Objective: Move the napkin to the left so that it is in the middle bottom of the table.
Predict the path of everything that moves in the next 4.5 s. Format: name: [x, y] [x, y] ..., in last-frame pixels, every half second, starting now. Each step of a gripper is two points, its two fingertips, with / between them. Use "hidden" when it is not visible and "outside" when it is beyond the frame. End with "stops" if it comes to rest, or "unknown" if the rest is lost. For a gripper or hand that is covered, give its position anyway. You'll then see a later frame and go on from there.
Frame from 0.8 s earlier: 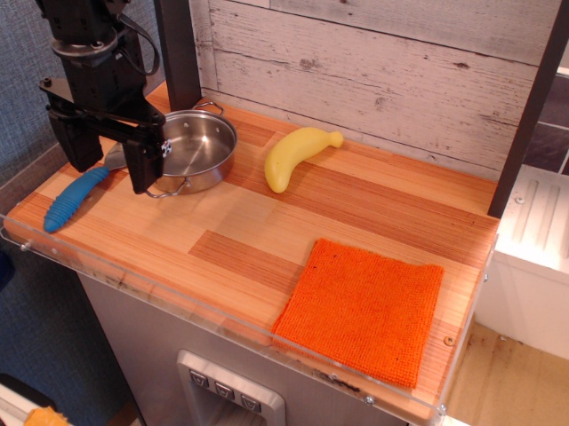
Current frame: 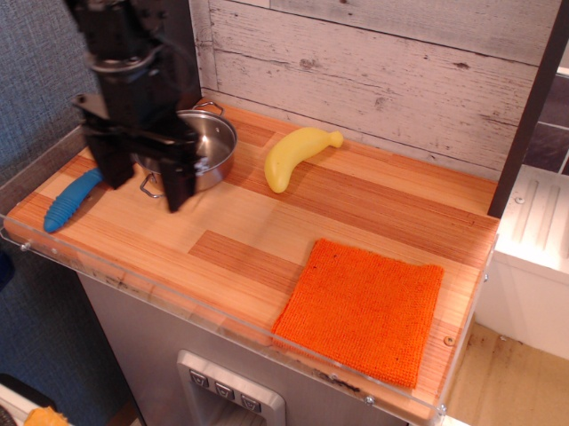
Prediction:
orange napkin: [362, 310] [362, 310] [362, 310] [362, 310] [354, 308] [345, 306] [289, 279] [242, 259] [241, 265] [244, 270]
black robot gripper: [119, 185]/[177, 209] [198, 228]/[261, 258] [270, 272]/[336, 305] [320, 302]/[387, 339] [321, 303]/[385, 342] [314, 300]/[373, 339] [262, 274]/[313, 310] [218, 255]/[263, 287] [216, 254]/[260, 286] [220, 236]/[265, 269]

